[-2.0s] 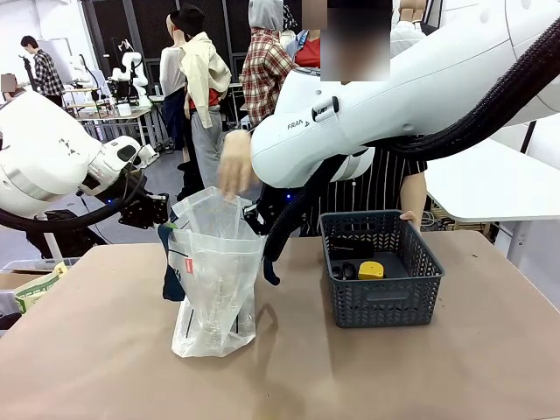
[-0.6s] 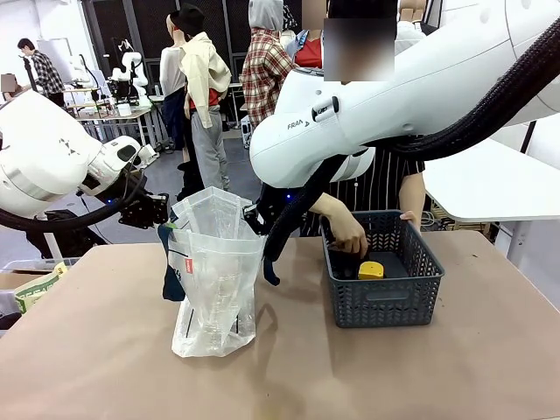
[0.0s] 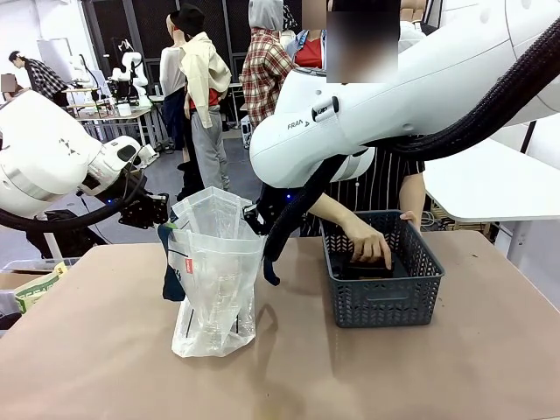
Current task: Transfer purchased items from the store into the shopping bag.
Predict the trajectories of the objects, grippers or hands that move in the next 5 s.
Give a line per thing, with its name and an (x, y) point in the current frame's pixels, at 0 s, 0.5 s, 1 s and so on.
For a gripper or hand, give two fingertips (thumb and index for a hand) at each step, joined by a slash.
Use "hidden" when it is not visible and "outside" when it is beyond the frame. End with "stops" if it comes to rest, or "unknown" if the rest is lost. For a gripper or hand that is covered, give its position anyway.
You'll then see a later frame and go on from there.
black rectangular item: (368, 269) (368, 270) (337, 218) (242, 196) (220, 233) hidden hidden hidden hidden hidden hidden
small black looped item: (343, 273) (342, 271) (342, 270) (342, 270) (342, 270) (342, 270) (342, 270) (342, 270) (344, 268) (323, 211) (237, 182)
hand on the left: (376, 257)/(389, 269) (383, 266)/(397, 275) (352, 213)/(364, 218) (251, 195)/(241, 202) (236, 236)/(216, 242) outside (388, 287)/(397, 298) (367, 271)/(374, 281) (375, 269)/(366, 280) (345, 203)/(337, 217) (252, 178)/(236, 183)

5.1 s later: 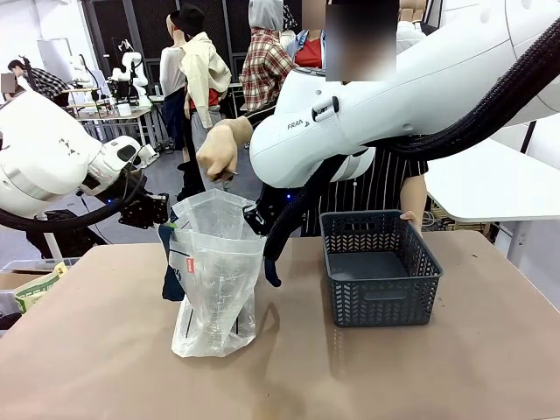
translucent shopping bag: (215, 275) (215, 275) (215, 275) (213, 276) (210, 278) (207, 279) (205, 281) (202, 283) (203, 283) stops
dark gray plastic basket: (380, 269) (380, 269) (380, 269) (398, 247) (415, 225) (433, 204) (453, 180) (473, 156) (494, 162) (501, 165) (499, 169)
hand on the left: (234, 172)/(216, 177) (228, 234)/(206, 237) outside outside outside (370, 170)/(390, 185) (406, 155)/(431, 165) (443, 141)/(472, 146) (472, 147)/(501, 153) (479, 149)/(507, 156) (475, 157)/(501, 166)
hand on the right: (401, 217)/(418, 232) (400, 218)/(417, 232) (400, 217)/(417, 232) (406, 197)/(415, 211) (412, 178)/(413, 190) (418, 158)/(411, 170) (423, 151)/(426, 157) (429, 143)/(440, 144) (442, 143)/(455, 147) (452, 141)/(464, 147) (456, 144)/(465, 152)
robot's left gripper: (173, 232)/(173, 232) (173, 232)/(173, 232) (173, 232)/(173, 232) (181, 230)/(180, 230) (194, 228)/(181, 235) (205, 218)/(185, 235) (209, 212)/(191, 234) (214, 204)/(199, 226) (225, 205)/(210, 227) (228, 218)/(214, 235) (228, 224)/(220, 232)
robot's right gripper: (267, 248)/(266, 248) (267, 248)/(266, 248) (267, 248)/(266, 248) (249, 244)/(248, 244) (239, 241)/(238, 241) (225, 240)/(224, 240) (211, 243)/(210, 243) (206, 246)/(205, 246) (201, 248)/(200, 249) stops

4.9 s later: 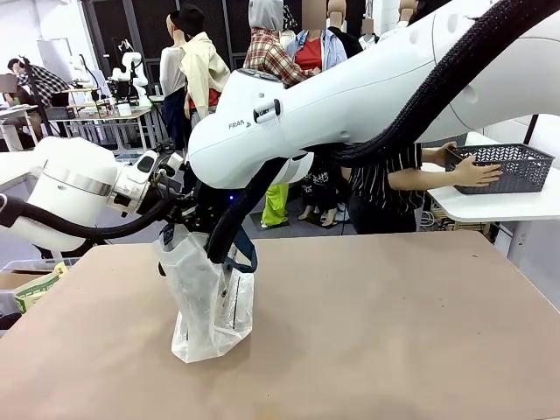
translucent shopping bag: (207, 283) (207, 283) (208, 283) (208, 282) (208, 282) (207, 282) (205, 280) (203, 278) (200, 276) (188, 271) (159, 254)
hand on the right: (456, 144)/(465, 152) (456, 144)/(465, 153) (457, 144)/(465, 153) (458, 144)/(463, 149) (461, 144)/(458, 140) outside outside outside (457, 138)/(458, 129) (460, 141)/(460, 134) (461, 145)/(460, 139)
robot's left gripper: (228, 223)/(219, 232) (226, 227)/(225, 228) (226, 228)/(225, 229) (225, 232)/(224, 232) (224, 232)/(224, 232) (223, 232)/(223, 233) (218, 230)/(217, 231) (218, 231)/(217, 231) (212, 221)/(211, 221) (193, 209)/(192, 210) (154, 186)/(153, 187)
robot's right gripper: (202, 249)/(202, 250) (204, 250)/(203, 250) (204, 250)/(203, 250) (209, 247)/(197, 248) (224, 233)/(189, 233) (245, 217)/(201, 215) (367, 189)/(324, 179) (519, 206)/(464, 191) (533, 215)/(477, 199) stops

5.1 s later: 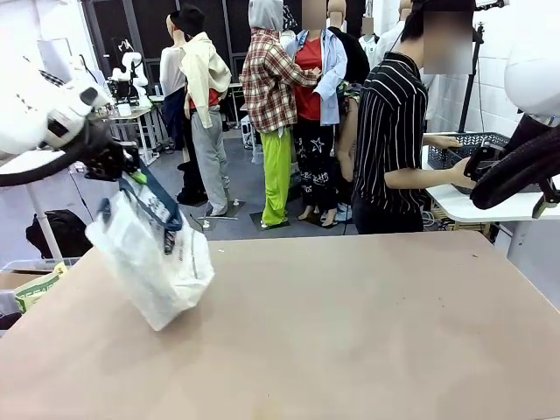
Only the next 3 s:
translucent shopping bag: (152, 250) (93, 255) (62, 271) (58, 287) (64, 286) stops
hand on the left: (473, 158)/(494, 172) (469, 160)/(485, 176) (457, 165)/(466, 177) (441, 167)/(447, 172) (440, 165)/(446, 169) (444, 159)/(450, 162) (448, 161)/(454, 165)
robot's left gripper: (141, 182)/(140, 182) (79, 179)/(78, 179) (44, 203)/(43, 203) (53, 207)/(41, 212) (106, 157)/(77, 168) (197, 195)/(161, 202) (224, 233)/(192, 236)

